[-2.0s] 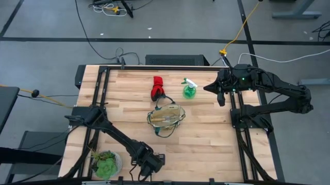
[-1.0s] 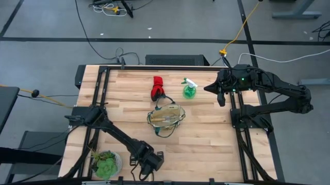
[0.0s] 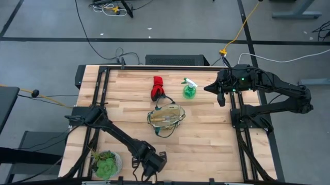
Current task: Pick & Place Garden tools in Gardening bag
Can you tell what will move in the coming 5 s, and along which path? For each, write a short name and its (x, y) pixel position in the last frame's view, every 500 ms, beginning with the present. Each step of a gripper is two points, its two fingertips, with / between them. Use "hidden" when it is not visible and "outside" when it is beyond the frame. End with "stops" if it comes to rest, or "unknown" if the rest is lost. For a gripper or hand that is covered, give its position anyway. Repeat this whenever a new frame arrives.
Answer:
wooden-handled garden tool: hidden hidden (159, 167) (167, 165) (175, 153) (177, 136) (178, 119) (176, 110) (172, 109) (169, 109) hidden
robot's left gripper: (154, 165)/(152, 165) (157, 164)/(154, 164) (161, 161)/(159, 162) (169, 157)/(167, 158) (176, 148)/(173, 150) (177, 131)/(175, 133) (177, 115)/(176, 118) (176, 109)/(175, 111) (167, 108)/(166, 110) stops
robot's right gripper: (204, 89)/(204, 89) (204, 89)/(204, 89) (204, 89)/(204, 89) (204, 89)/(204, 89) (204, 89)/(204, 89) (203, 90)/(203, 90) (214, 88)/(214, 88) (219, 90)/(219, 90) stops

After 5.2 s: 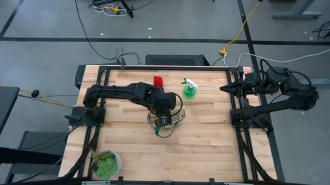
robot's left gripper: (167, 109)/(167, 112) (163, 114)/(163, 117) (172, 114)/(172, 116) (174, 112)/(174, 114) (171, 113)/(172, 115) (166, 115)/(166, 117) (164, 115)/(164, 118) (164, 115)/(165, 118) (164, 114)/(165, 117) (165, 113)/(167, 120) (172, 100)/(173, 107)

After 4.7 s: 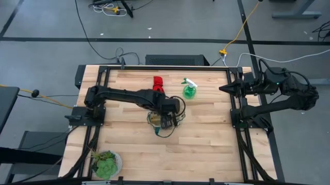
robot's left gripper: (168, 109)/(170, 117) (171, 97)/(173, 104) (165, 92)/(168, 99) (166, 86)/(170, 91) (164, 78)/(169, 83) (171, 76)/(175, 81) (175, 73)/(178, 79) (175, 76)/(178, 82) (176, 78)/(179, 84) stops
robot's right gripper: (218, 89)/(218, 89) (215, 90)/(215, 90) (216, 91)/(216, 91) (216, 92)/(216, 92) (213, 93)/(213, 92) (206, 87)/(206, 86) (201, 80)/(203, 77) (196, 81)/(200, 74) (193, 82)/(196, 74) (191, 84)/(193, 76) (189, 85)/(192, 78)

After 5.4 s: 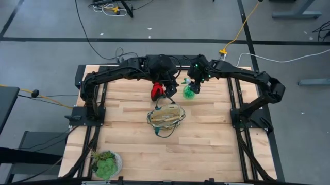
green spray bottle: (189, 89) (189, 89) (189, 88) (190, 86) (191, 85) (190, 87) (188, 91) (194, 95) (202, 99) (200, 87) (208, 77)
robot's left gripper: (176, 79)/(179, 85) (176, 79)/(179, 85) (176, 78)/(178, 85) (165, 74)/(168, 81) (158, 69)/(161, 77) stops
robot's right gripper: (189, 85)/(191, 79) (189, 84)/(190, 81) (190, 83)/(190, 82) (193, 80)/(194, 79) (199, 78)/(199, 76) (200, 81)/(200, 80) (204, 82)/(203, 80) (214, 83)/(212, 80) (224, 85)/(222, 82) (224, 76)/(222, 74) (233, 66)/(231, 63)

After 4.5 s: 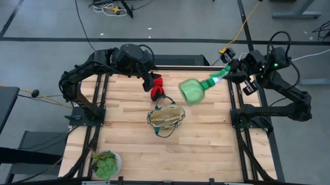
green spray bottle: (200, 87) (208, 77) (204, 79) (199, 81) (192, 78) (186, 76) (182, 76) (182, 80) (180, 84) (177, 84) (173, 83)
robot's left gripper: (158, 68)/(161, 76) (158, 68)/(161, 76) (158, 68)/(161, 75) (158, 68)/(161, 75) (158, 68)/(161, 75) (158, 68)/(161, 76) (158, 68)/(161, 75) (153, 68)/(155, 74) (141, 67)/(141, 68) (133, 65)/(133, 65) (133, 67)/(133, 67)
robot's right gripper: (224, 76)/(222, 74) (233, 66)/(231, 63) (239, 65)/(237, 62) (220, 71)/(219, 68) (204, 69)/(204, 67) (200, 71)/(199, 69) (199, 69)/(199, 67) (198, 73)/(198, 71) (196, 78)/(196, 76) (193, 81)/(193, 78) (188, 76)/(188, 74)

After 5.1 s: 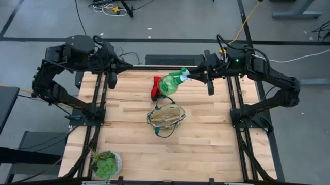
green spray bottle: (172, 82) (173, 92) (172, 105) (172, 108) (172, 110) (173, 110) (173, 111) (172, 112) (174, 115) (176, 117) (176, 117)
robot's right gripper: (187, 76)/(187, 74) (185, 86)/(185, 84) (179, 99)/(179, 97) (177, 103)/(177, 101) (176, 104)/(176, 102) (178, 104)/(178, 102) (178, 104)/(178, 102) (175, 105)/(175, 104) (175, 107)/(175, 105) (178, 112)/(178, 110) (178, 111)/(178, 110)

